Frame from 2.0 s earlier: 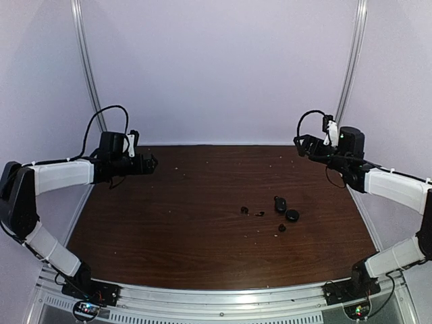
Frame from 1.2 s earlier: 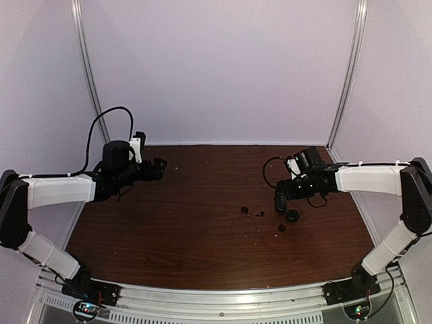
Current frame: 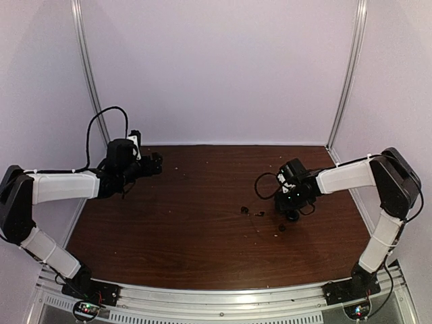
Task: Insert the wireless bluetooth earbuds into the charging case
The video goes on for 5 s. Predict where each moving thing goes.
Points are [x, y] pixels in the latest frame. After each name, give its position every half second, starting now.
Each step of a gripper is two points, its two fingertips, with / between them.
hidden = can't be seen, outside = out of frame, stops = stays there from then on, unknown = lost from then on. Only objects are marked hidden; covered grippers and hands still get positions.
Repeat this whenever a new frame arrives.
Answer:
black oval charging case: [281, 204] [275, 164] [259, 145] [240, 145] [232, 146] [229, 149] [227, 152] [226, 154] [216, 150] [218, 161] [225, 176]
left gripper: [163, 158]/[156, 153] [167, 152]/[150, 150] [192, 154]/[169, 146] [223, 158]/[201, 143] [232, 159]/[214, 144] [230, 161]/[217, 147] [228, 164]/[221, 151] [226, 164]/[221, 153] [217, 157]/[213, 149] [217, 167]/[213, 160] [221, 182]/[217, 175]
right gripper: [279, 209]/[279, 200] [273, 169]/[273, 162] [256, 150]/[258, 143] [238, 149]/[239, 142] [229, 150]/[231, 143] [226, 153]/[229, 147] [223, 156]/[227, 150] [221, 158]/[229, 151] [229, 155]/[239, 151] [233, 170]/[238, 162] [230, 181]/[234, 172]

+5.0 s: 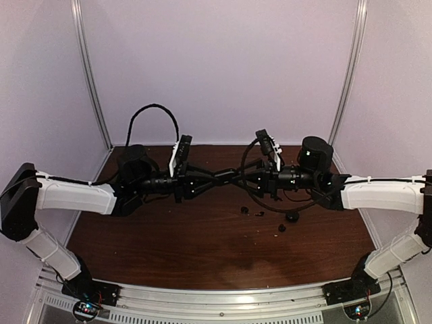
black oval charging case: [225, 176] [225, 177] [227, 178] [225, 179] [225, 179] [224, 179] [225, 174] [226, 166] [226, 160] [224, 157] [223, 156]
left gripper: [221, 182]/[217, 175] [221, 182]/[217, 176] [222, 182]/[219, 176] [219, 185]/[221, 173] [220, 184]/[222, 172] [218, 173]/[217, 166] [214, 171]/[213, 161] [215, 173]/[213, 161] [219, 175]/[215, 162] [223, 172]/[217, 161] [225, 169]/[218, 160]
right gripper: [230, 181]/[234, 171] [229, 184]/[234, 175] [229, 184]/[233, 177] [228, 185]/[232, 178] [228, 185]/[231, 179] [227, 187]/[230, 180] [228, 183]/[231, 177] [229, 176]/[232, 169] [229, 171]/[232, 164] [227, 169]/[230, 162] [226, 167]/[229, 161]

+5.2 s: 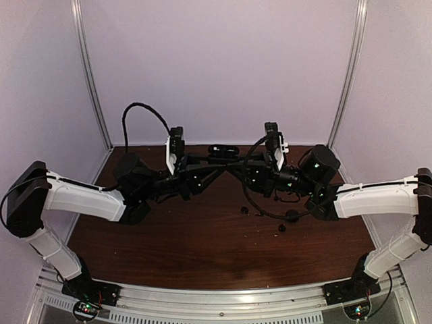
black oval charging case: [223, 155] [223, 154] [222, 160] [221, 165] [222, 167] [222, 168] [223, 167] [227, 164] [227, 157] [223, 157] [223, 157]
left gripper: [225, 168]/[218, 159] [225, 166]/[219, 157] [225, 164]/[221, 155] [225, 162]/[224, 153] [225, 164]/[223, 155] [224, 167]/[221, 157] [215, 159]/[212, 151] [201, 150]/[197, 139] [211, 169]/[208, 157] [219, 172]/[214, 160] [222, 168]/[216, 159]
right gripper: [226, 167]/[229, 161] [226, 166]/[229, 159] [225, 169]/[228, 163] [223, 173]/[227, 166] [224, 175]/[227, 168] [224, 176]/[227, 170] [225, 177]/[228, 170] [229, 174]/[231, 167] [229, 168]/[232, 161] [226, 169]/[229, 162] [225, 169]/[229, 162]

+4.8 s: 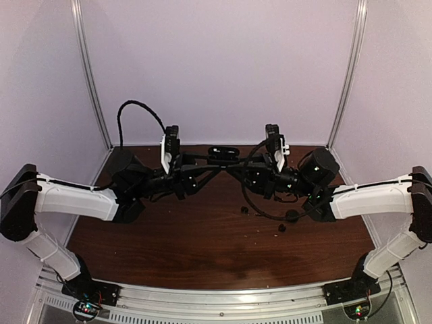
black oval charging case: [223, 157] [223, 157] [222, 157] [222, 157] [213, 169] [205, 187] [205, 201] [207, 205] stops
left gripper: [221, 169]/[216, 159] [223, 168]/[217, 159] [223, 168]/[217, 159] [222, 169]/[216, 160] [213, 179]/[208, 171] [206, 195]/[202, 187] [205, 209]/[201, 200] [206, 214]/[203, 205] stops
right gripper: [225, 169]/[229, 162] [225, 169]/[228, 162] [225, 169]/[228, 162] [225, 169]/[230, 160] [233, 179]/[244, 165] [245, 190]/[258, 175] [257, 190]/[261, 180] [249, 195]/[254, 186] [246, 207]/[250, 201] [242, 212]/[247, 206] [241, 213]/[245, 208]

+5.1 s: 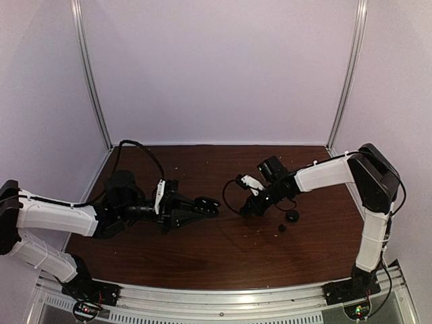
black oval charging case: [207, 207] [205, 202] [203, 196] [202, 192] [202, 190] [201, 188] [203, 186] [204, 186] [204, 186] stops
black earbud: [243, 211] [244, 200] [244, 179] [234, 172] [219, 179] [213, 183] [210, 184] [209, 186] [209, 187] hidden hidden
left gripper: [207, 215]/[203, 205] [205, 211]/[202, 201] [203, 204]/[199, 195] [202, 201]/[199, 191] [203, 198]/[199, 189] [203, 196]/[199, 188] [204, 195]/[200, 186] [205, 195]/[201, 186] stops
right gripper: [241, 213]/[245, 208] [243, 202]/[246, 197] [245, 180]/[247, 176] [236, 173]/[237, 169] [222, 181]/[223, 177] [216, 184]/[217, 181] [213, 185]/[214, 181] [211, 187]/[213, 183] [210, 189]/[213, 184] [215, 189]/[219, 180] [217, 190]/[222, 180]

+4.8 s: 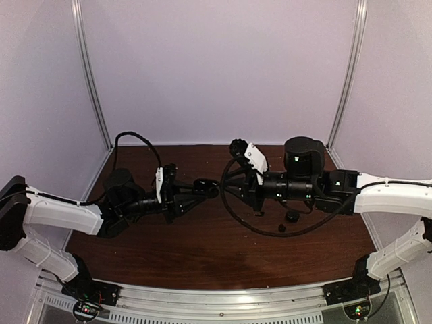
black earbud: [281, 228] [281, 228] [281, 228] [281, 228] hidden hidden hidden hidden hidden hidden [267, 191]
right gripper: [222, 188]/[225, 176] [207, 196]/[213, 189] [234, 202]/[240, 195] [267, 212]/[272, 205] [276, 229]/[276, 220] [277, 230]/[277, 222] [278, 231]/[278, 224] [279, 231]/[280, 225] [279, 230]/[281, 225] [278, 227]/[280, 222] [269, 202]/[269, 197]

